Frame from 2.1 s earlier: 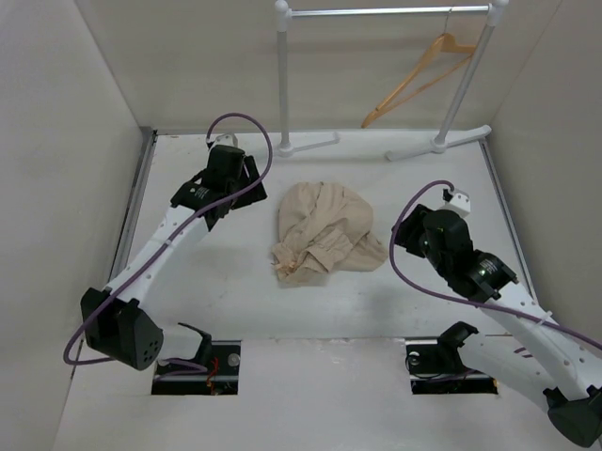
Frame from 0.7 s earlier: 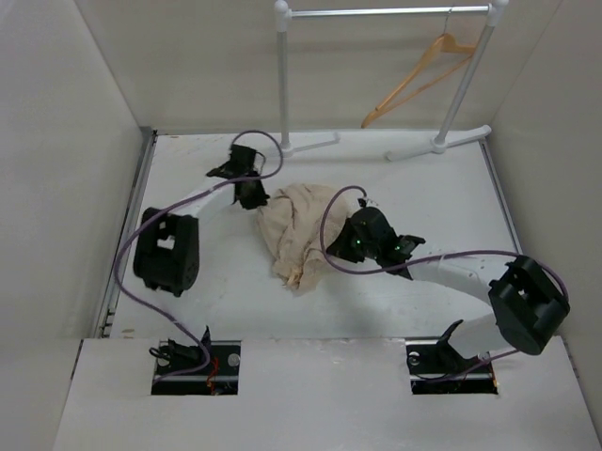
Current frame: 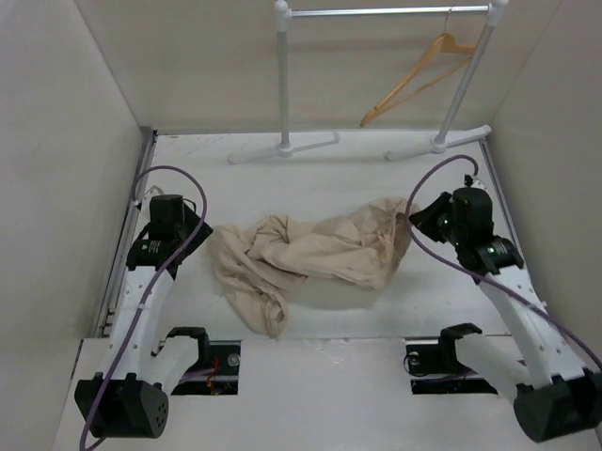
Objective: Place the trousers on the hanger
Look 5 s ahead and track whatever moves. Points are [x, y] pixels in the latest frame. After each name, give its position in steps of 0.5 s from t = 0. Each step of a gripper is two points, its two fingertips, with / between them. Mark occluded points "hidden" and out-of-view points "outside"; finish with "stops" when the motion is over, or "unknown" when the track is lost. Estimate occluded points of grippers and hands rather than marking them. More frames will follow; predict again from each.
beige trousers: [309, 257] [310, 262] [311, 261] [312, 260] [296, 198] [296, 206] [296, 215] [288, 203] [278, 190] [285, 208] [293, 227]
robot's left gripper: [194, 240]/[207, 228] [212, 238]/[228, 225] [233, 241]/[248, 230] [240, 225]/[242, 224] [223, 117]/[224, 115] [161, 267]/[174, 248] [187, 251]/[201, 237] [196, 242]/[197, 240] [99, 165]/[100, 163] [135, 277]/[139, 262] [180, 234]/[194, 223]
robot's right gripper: [411, 216]/[411, 216] [392, 224]/[414, 235] [390, 269]/[410, 281] [388, 292]/[391, 295] [397, 206]/[397, 206] [420, 244]/[420, 244] [412, 252]/[412, 252] [407, 253]/[407, 253] [441, 196]/[441, 196] [427, 268]/[427, 268] [413, 263]/[413, 263]

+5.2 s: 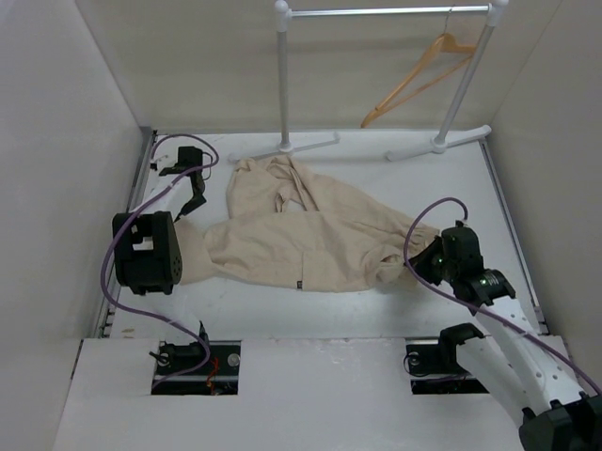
beige trousers: [296, 235] [296, 235] [289, 218] [286, 237] stops
robot's left gripper: [175, 219]/[189, 210] [179, 222]/[181, 221] [150, 140]/[151, 138] [126, 261]/[133, 244] [160, 242]/[174, 228] [163, 260]/[174, 250] [160, 255]/[162, 253] [106, 273]/[108, 261] [198, 198]/[210, 188] [267, 186]/[282, 182] [275, 187]/[285, 185]
robot's right gripper: [406, 263]/[406, 263] [405, 263]/[405, 263] [416, 235]/[416, 235] [419, 241]/[419, 241] [419, 248]/[419, 248] [421, 252]/[421, 252] [421, 255]/[421, 255] [426, 259]/[426, 259] [423, 250]/[442, 265] [447, 230]/[455, 238] [431, 230]/[435, 234]

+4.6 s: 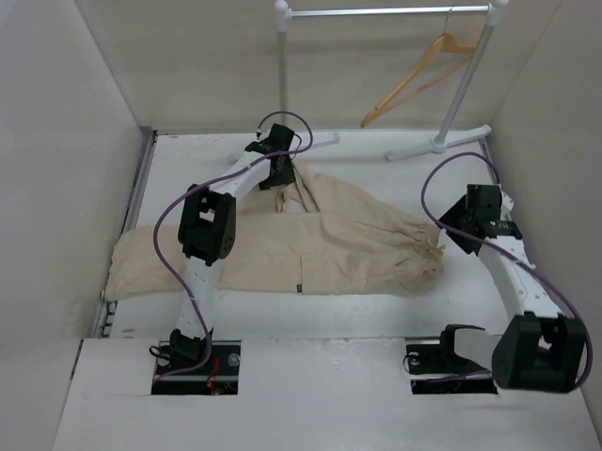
beige trousers: [285, 239] [285, 239] [288, 236] [292, 232] [293, 230] [293, 230] [294, 234] [299, 249] [299, 251] [299, 251] [300, 245]
robot's left gripper: [271, 188]/[286, 184] [278, 186]/[283, 185] [240, 170]/[242, 169] [171, 138]/[172, 136] [162, 186]/[170, 172] [172, 221]/[180, 209] [167, 208]/[167, 206] [151, 174]/[152, 172] [150, 169]/[150, 167] [156, 183]/[157, 182] [163, 121]/[163, 119]
robot's right gripper: [441, 225]/[457, 240] [433, 230]/[433, 230] [464, 191]/[470, 201] [407, 207]/[422, 220] [384, 249]/[385, 250] [370, 270]/[389, 279] [375, 281]/[375, 281] [386, 294]/[406, 308] [444, 189]/[451, 199] [450, 200]/[456, 207] [457, 175]/[457, 175]

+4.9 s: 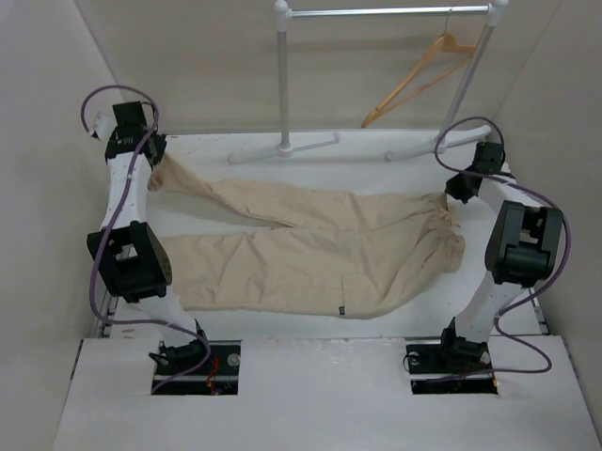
beige trousers: [299, 249] [302, 230] [303, 228] [303, 232] [303, 236] [303, 236] [303, 236] [303, 236] [298, 232] stops
robot's left gripper: [161, 149]/[162, 147] [149, 150]/[149, 149] [161, 82]/[162, 80] [154, 215]/[155, 213] [136, 198]/[139, 186] [213, 208]/[227, 202] [203, 203]/[218, 198] [205, 211]/[216, 208] [177, 162]/[179, 161] [151, 165]/[163, 154] [267, 234]/[281, 229]
robot's right gripper: [449, 190]/[449, 190] [470, 177]/[470, 177] [475, 167]/[475, 167] [471, 189]/[471, 189] [473, 188]/[473, 188] [461, 177]/[468, 194] [425, 201]/[436, 216] [420, 228]/[431, 243] [418, 234]/[428, 249] [423, 242]/[434, 256] [447, 248]/[456, 263]

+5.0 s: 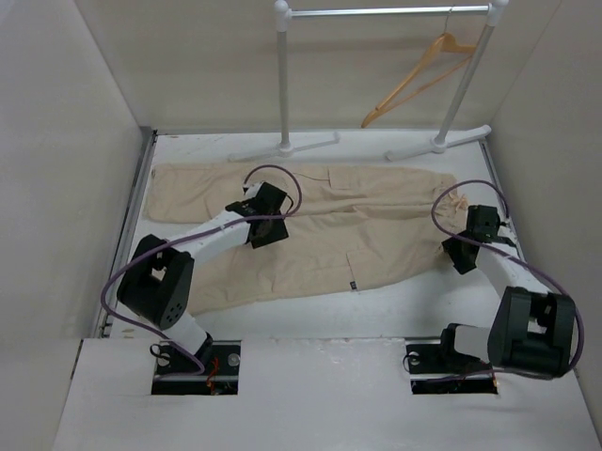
beige trousers: [296, 231] [296, 236] [296, 240] [296, 240] [296, 239] [296, 239] [296, 238] [297, 233] [302, 205] [308, 190] [306, 193]
robot's left gripper: [267, 241]/[281, 237] [231, 280]/[242, 274] [196, 277]/[209, 263] [165, 328]/[166, 314] [174, 331]/[174, 315] [161, 300]/[161, 298] [170, 295]/[171, 292] [166, 283]/[166, 281] [148, 197]/[149, 195] [170, 152]/[173, 147] [155, 206]/[162, 190]
robot's right gripper: [448, 251]/[455, 264] [455, 274]/[455, 274] [437, 261]/[447, 277] [401, 262]/[414, 271] [394, 262]/[407, 271] [421, 266]/[424, 270] [448, 275]/[456, 288] [460, 268]/[460, 268] [454, 202]/[454, 202] [437, 164]/[440, 169] [436, 186]/[437, 186]

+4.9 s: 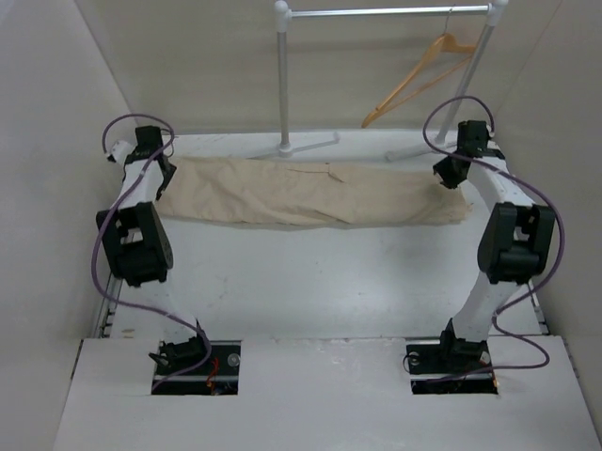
beige trousers: [307, 193] [306, 193] [306, 193] [306, 193] [304, 202] [301, 222] [299, 235] stops
robot's left gripper: [157, 193]/[165, 179] [168, 223]/[173, 205] [166, 222]/[170, 204] [172, 209]/[173, 200] [170, 211]/[170, 210] [157, 243]/[158, 240] [174, 221]/[182, 206] [209, 236]/[219, 223] [232, 231]/[245, 221] [238, 233]/[251, 223] [237, 233]/[249, 222]
robot's right gripper: [437, 174]/[442, 181] [438, 205]/[446, 222] [453, 204]/[460, 225] [454, 216]/[458, 232] [461, 222]/[461, 222] [468, 264]/[468, 264] [465, 265]/[465, 270] [457, 249]/[464, 273] [463, 250]/[469, 276] [471, 253]/[473, 277] [474, 252]/[475, 252]

